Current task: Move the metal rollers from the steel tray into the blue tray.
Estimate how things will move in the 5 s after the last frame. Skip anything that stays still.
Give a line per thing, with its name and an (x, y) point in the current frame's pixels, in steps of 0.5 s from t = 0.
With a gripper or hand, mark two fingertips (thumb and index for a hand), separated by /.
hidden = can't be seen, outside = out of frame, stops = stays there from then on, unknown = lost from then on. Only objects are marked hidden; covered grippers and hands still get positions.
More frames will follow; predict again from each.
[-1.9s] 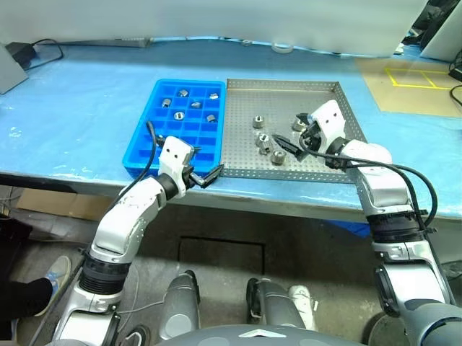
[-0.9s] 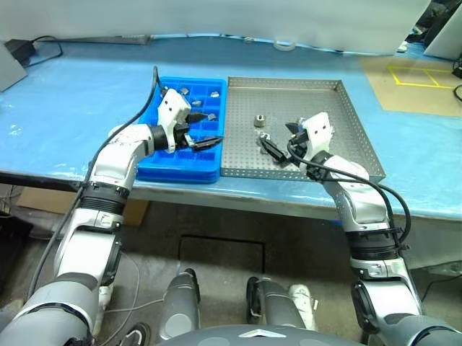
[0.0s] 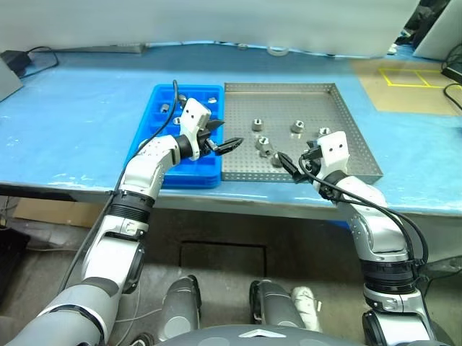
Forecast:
metal roller: (257, 125) (269, 134) (306, 140) (289, 153) (284, 184) (270, 184) (258, 184) (263, 185) stops
metal roller: (263, 143) (278, 154) hidden hidden (299, 211) (281, 213) (265, 213) (270, 215) stops
metal roller: (266, 151) (284, 161) hidden hidden (306, 224) (287, 226) (269, 226) (275, 228) stops
metal roller: (278, 160) (298, 172) (346, 180) hidden (326, 237) (306, 240) (288, 241) (293, 244) (295, 245) stops
left gripper: (243, 139)/(224, 122) (255, 152)/(236, 133) (247, 152)/(228, 133) (246, 149)/(226, 133) (248, 151)/(228, 133) (254, 155)/(234, 136) (250, 161)/(232, 141) (248, 169)/(234, 146) (257, 174)/(245, 149) (267, 178)/(257, 152) (268, 172)/(258, 152)
right gripper: (278, 153)/(307, 142) (277, 160)/(305, 148) (271, 160)/(299, 147) (265, 162)/(293, 149) (264, 162)/(291, 149) (264, 162)/(291, 149) (260, 163)/(287, 150) (271, 162)/(296, 147) (289, 183)/(312, 163) (308, 203)/(329, 180) (311, 207)/(333, 184)

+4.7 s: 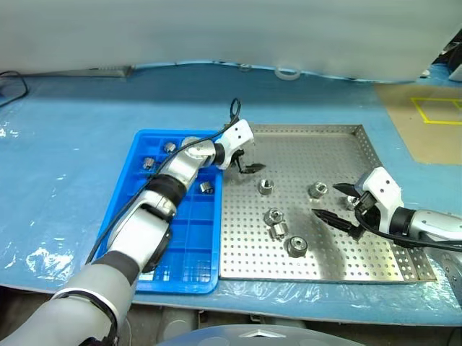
metal roller: (266, 187) (265, 185) (264, 184) (255, 171) (232, 143) (172, 169) (156, 177) (160, 186) (157, 187) (145, 195) (134, 203)
metal roller: (274, 217) (273, 216) (272, 215) (271, 214) (266, 213) (290, 221) (297, 221) (295, 220) (294, 220) (283, 216) (272, 212)
metal roller: (279, 231) (278, 229) (278, 228) (276, 227) (272, 226) (295, 235) (300, 235) (298, 234) (297, 234) (289, 228) (281, 221)
metal roller: (297, 247) (296, 245) (296, 243) (294, 242) (291, 240) (313, 253) (318, 253) (316, 253) (315, 252) (306, 246) (297, 240)
left gripper: (266, 166)/(254, 144) (269, 176)/(260, 156) (272, 186)/(267, 169) (265, 178)/(261, 164) (247, 152)/(242, 135) (186, 174)/(177, 159) (170, 179)/(158, 168) (186, 180)/(170, 163) (231, 172)/(220, 146) (242, 192)/(239, 169) (254, 212)/(258, 192)
right gripper: (311, 210)/(332, 186) (311, 206)/(334, 183) (312, 202)/(336, 181) (301, 197)/(324, 174) (276, 192)/(293, 164) (227, 175)/(235, 145) (225, 177)/(230, 147) (232, 174)/(238, 146) (269, 168)/(282, 141) (287, 180)/(306, 156) (305, 193)/(330, 171)

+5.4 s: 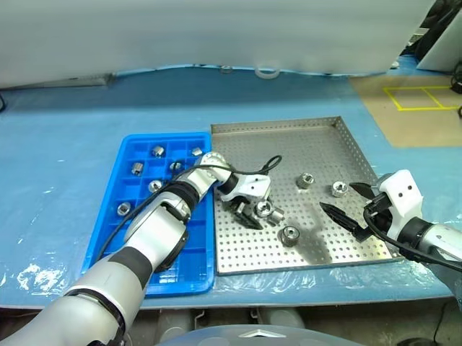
metal roller: (124, 209) (119, 215) (115, 218) (123, 209) (136, 200) (136, 200) (136, 200) hidden hidden hidden (146, 194)
metal roller: (263, 209) (260, 211) (272, 190) (253, 192) (254, 190) (258, 185) (255, 182) (250, 173) (231, 172) (208, 173) (181, 171)
metal roller: (275, 216) (273, 217) (287, 192) (266, 194) (269, 190) (273, 186) (270, 185) (284, 185) (288, 186) (281, 185) (274, 186)
metal roller: (289, 236) (287, 235) (285, 234) (291, 236) (302, 242) (302, 242) (302, 242) (302, 242) (303, 242) stops
left gripper: (263, 228)/(274, 210) (263, 226)/(271, 209) (281, 203)/(282, 186) (261, 205)/(263, 187) (263, 203)/(265, 185) (267, 198)/(269, 179) (264, 195)/(266, 177) (262, 185)/(262, 168) (245, 182)/(243, 167) (222, 182)/(219, 166) (196, 178)/(191, 162)
right gripper: (320, 203)/(349, 184) (322, 206)/(352, 187) (302, 204)/(328, 183) (265, 185)/(281, 155) (271, 198)/(282, 168) (271, 199)/(279, 175) (269, 194)/(276, 177) (281, 193)/(289, 179) (284, 195)/(292, 179) (274, 196)/(283, 173) (263, 176)/(276, 149)

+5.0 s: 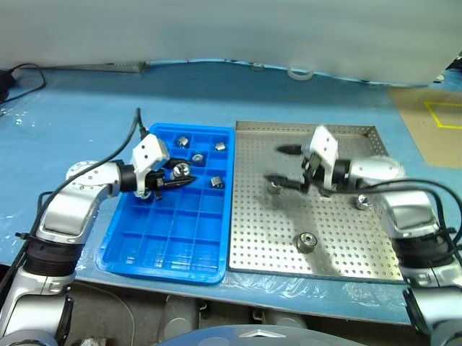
metal roller: (146, 194) hidden hidden (157, 186) (159, 185) (155, 187) hidden (133, 201) (133, 202) (130, 204) hidden
metal roller: (181, 171) (172, 180) (170, 186) (168, 209) (173, 218) (173, 219) (163, 226) hidden hidden hidden hidden
metal roller: (274, 186) (282, 188) (285, 189) (286, 190) (286, 190) (284, 190) (272, 185) (264, 182) (263, 181) (263, 176) (234, 169)
metal roller: (306, 242) (312, 246) (315, 249) (315, 249) (315, 249) (315, 248) (305, 241) (298, 237) (297, 237) (296, 236) (303, 241)
left gripper: (196, 178)/(191, 162) (187, 186)/(180, 172) (185, 191)/(176, 177) (181, 218)/(177, 202) (185, 232)/(179, 203) (204, 179)/(193, 152) (267, 177)/(258, 154) (274, 186)/(264, 164) (274, 190)/(267, 170) (275, 185)/(270, 170) (247, 177)/(242, 162)
right gripper: (263, 176)/(276, 149) (250, 172)/(261, 145) (242, 172)/(253, 145) (245, 176)/(256, 150) (245, 177)/(257, 151) (258, 176)/(271, 151) (285, 176)/(305, 154) (293, 179)/(317, 159) (295, 180)/(320, 160) (294, 180)/(319, 160) (273, 174)/(293, 152)

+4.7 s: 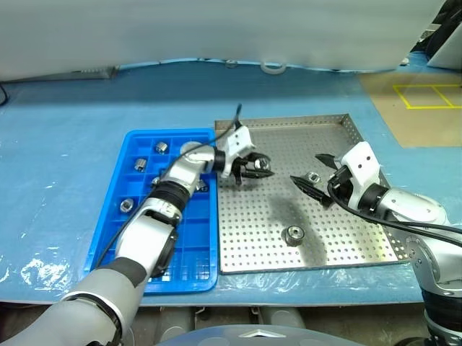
metal roller: (126, 205) hidden hidden hidden (154, 164) (228, 182) (250, 176) (271, 170) (266, 167) (264, 168) (256, 155)
metal roller: (262, 164) (216, 172) (187, 180) (191, 187) (195, 195) (193, 197) (191, 198) (188, 200) hidden hidden hidden
metal roller: (294, 236) (309, 244) (317, 247) (316, 247) (315, 246) (312, 245) (310, 243) (308, 241) (304, 239) stops
left gripper: (274, 174)/(270, 159) (229, 179)/(223, 164) (203, 184)/(195, 168) (213, 183)/(202, 164) (223, 183)/(210, 161) (236, 173)/(224, 151) (256, 162)/(244, 142) (277, 150)/(264, 133) (283, 172)/(272, 154) (277, 175)/(270, 160) (270, 162)/(263, 148)
right gripper: (290, 176)/(315, 156) (262, 173)/(279, 149) (245, 172)/(257, 146) (248, 173)/(260, 147) (250, 174)/(264, 149) (262, 167)/(277, 143) (266, 170)/(283, 146) (271, 172)/(289, 149) (279, 176)/(301, 155) (280, 177)/(302, 156) (278, 174)/(299, 152)
human hand: outside outside (113, 165)/(122, 166) (129, 163)/(139, 160) (145, 161)/(155, 155) (215, 180)/(223, 174) outside outside outside outside outside

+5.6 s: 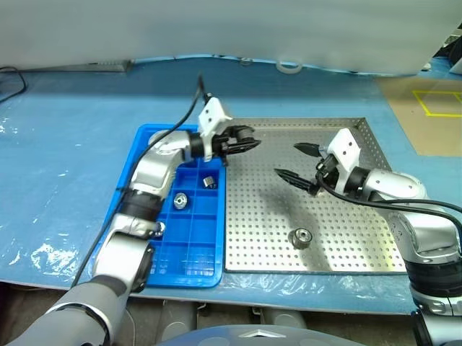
metal roller: (245, 135) (193, 168) (158, 186) (154, 175) (157, 182) (156, 189) (140, 199) (120, 213) (105, 226) (97, 235) (97, 236)
metal roller: (158, 228) (169, 222) (177, 217) (175, 217) (174, 216) (171, 218) hidden hidden (131, 252) (126, 260) (126, 260)
metal roller: (180, 201) (193, 197) (202, 193) (199, 193) (200, 193) (197, 194) hidden hidden (153, 217) (147, 223) (147, 223)
metal roller: (301, 238) (312, 244) (320, 248) (318, 246) (317, 246) (314, 245) (302, 238) (287, 230) (279, 224) (279, 219) (281, 218)
left gripper: (261, 142)/(254, 129) (209, 174)/(203, 162) (174, 190)/(166, 178) (170, 176)/(160, 164) (178, 172)/(168, 157) (204, 165)/(196, 146) (259, 190)/(259, 170) (296, 228)/(302, 206) (297, 240)/(303, 220) (295, 238)/(299, 220) (300, 234)/(301, 216)
right gripper: (274, 169)/(294, 146) (247, 179)/(257, 152) (233, 187)/(237, 158) (234, 185)/(239, 157) (236, 185)/(244, 158) (256, 180)/(270, 154) (296, 185)/(319, 161) (321, 202)/(349, 181) (324, 213)/(354, 192) (321, 216)/(350, 195) (319, 222)/(346, 202)

